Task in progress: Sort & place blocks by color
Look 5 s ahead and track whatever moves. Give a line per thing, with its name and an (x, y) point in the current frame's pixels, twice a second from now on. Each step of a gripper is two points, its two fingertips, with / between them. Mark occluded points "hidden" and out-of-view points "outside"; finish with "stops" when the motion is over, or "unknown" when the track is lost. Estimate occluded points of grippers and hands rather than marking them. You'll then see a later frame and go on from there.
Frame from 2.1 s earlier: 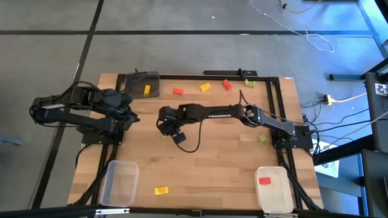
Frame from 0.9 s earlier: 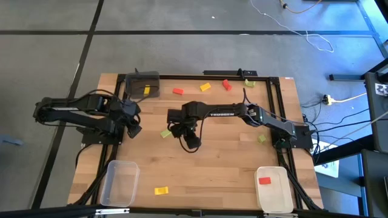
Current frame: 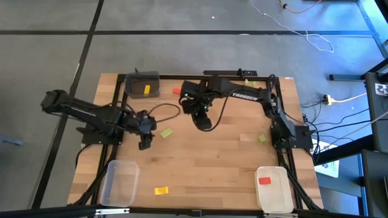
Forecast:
green block: (166, 133) (166, 133) (166, 133) (166, 133) (166, 133) hidden hidden hidden hidden hidden (140, 160)
robot's left gripper: (155, 130)/(156, 136) (164, 134)/(165, 139) (163, 135)/(165, 139) (164, 135)/(166, 139) (161, 131)/(167, 138) (163, 130)/(169, 138) (164, 131)/(170, 139) (165, 133)/(169, 138) (165, 136)/(167, 139) (157, 138)/(159, 141) (137, 161)/(138, 164)
robot's right gripper: (194, 122)/(193, 117) (201, 116)/(200, 111) (197, 114)/(196, 109) (185, 110)/(184, 104) (181, 108)/(180, 102) (181, 108)/(180, 102) (180, 108)/(179, 102) (180, 108)/(179, 102) (180, 108)/(179, 102) (186, 111)/(184, 105) (186, 111)/(184, 105)

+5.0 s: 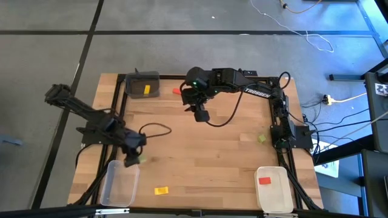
green block: (140, 160) (127, 173) hidden hidden hidden hidden hidden (127, 173) stops
robot's left gripper: (137, 161)/(138, 164) (123, 172)/(123, 176) (125, 171)/(125, 176) (125, 170)/(126, 176) (126, 170)/(127, 176) (125, 171)/(126, 176) (122, 174)/(123, 180) (131, 168)/(132, 173) (145, 144)/(146, 148) (154, 112)/(156, 117) (157, 105)/(160, 109)
robot's right gripper: (186, 111)/(184, 105) (184, 110)/(183, 104) (185, 111)/(183, 105) (184, 111)/(183, 105) (184, 111)/(183, 105) (184, 111)/(183, 105) (185, 111)/(183, 105) (187, 112)/(186, 106) (190, 113)/(189, 107) (196, 100)/(197, 94) (206, 93)/(209, 89)

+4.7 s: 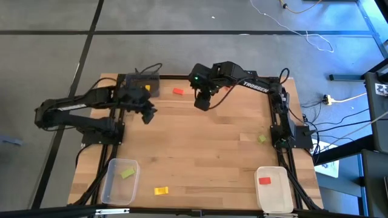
robot's right gripper: (200, 98)/(202, 93) (212, 93)/(216, 90) (221, 88)/(225, 85) (205, 78)/(209, 75) (207, 85)/(211, 82) (220, 84)/(224, 81) (221, 83)/(224, 81) (222, 85)/(225, 83) (223, 86)/(225, 84) (224, 85)/(230, 80) (220, 84)/(227, 80)

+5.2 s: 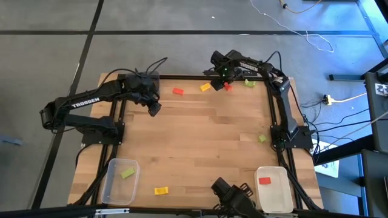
red arch block: (227, 85) (227, 85) (227, 85) (227, 85) (226, 90) (234, 106) (242, 123) (250, 139) (260, 162) (270, 184) (272, 194)
robot's left gripper: (159, 102)/(161, 105) (159, 102)/(162, 105) (159, 102)/(162, 105) (159, 102)/(162, 105) (159, 102)/(161, 105) (159, 102)/(161, 106) (161, 105)/(162, 110) (163, 109)/(163, 114) stops
robot's right gripper: (222, 88)/(228, 84) (223, 87)/(230, 82) (223, 90)/(229, 86) (224, 90)/(227, 88) (224, 93)/(227, 90) (223, 101)/(226, 98) (227, 112)/(231, 108) (244, 139)/(248, 136) (272, 173)/(277, 170) (267, 196)/(272, 193) (268, 194)/(273, 192)

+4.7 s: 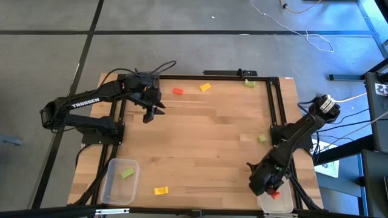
robot's left gripper: (165, 108)/(165, 113) (165, 108)/(165, 113) (165, 107)/(165, 113) (164, 104)/(165, 109) (164, 94)/(165, 99) (171, 85)/(174, 89) (179, 88)/(177, 93) (181, 90)/(180, 94) (179, 88)/(178, 92) (178, 89)/(177, 93) (178, 91)/(177, 94)
robot's right gripper: (269, 194)/(273, 191) (267, 194)/(274, 191) (267, 196)/(273, 193) (254, 186)/(260, 184) (242, 138)/(248, 136) (239, 88)/(246, 88) (230, 76)/(237, 74) (231, 73)/(238, 70) stops

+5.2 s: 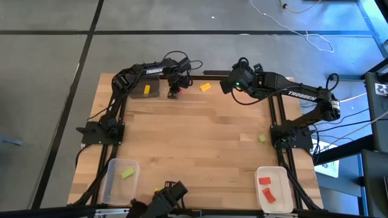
red rectangular block: (178, 91) (182, 81) (188, 79) (193, 81) (195, 84) stops
robot's left gripper: (177, 92)/(177, 93) (181, 83)/(180, 85) (188, 78)/(188, 80) (198, 84)/(197, 86) stops
robot's right gripper: (231, 73)/(238, 70) (226, 80)/(232, 76) (207, 87)/(210, 81) (203, 89)/(205, 82) (198, 92)/(200, 85) (199, 90)/(201, 83) stops

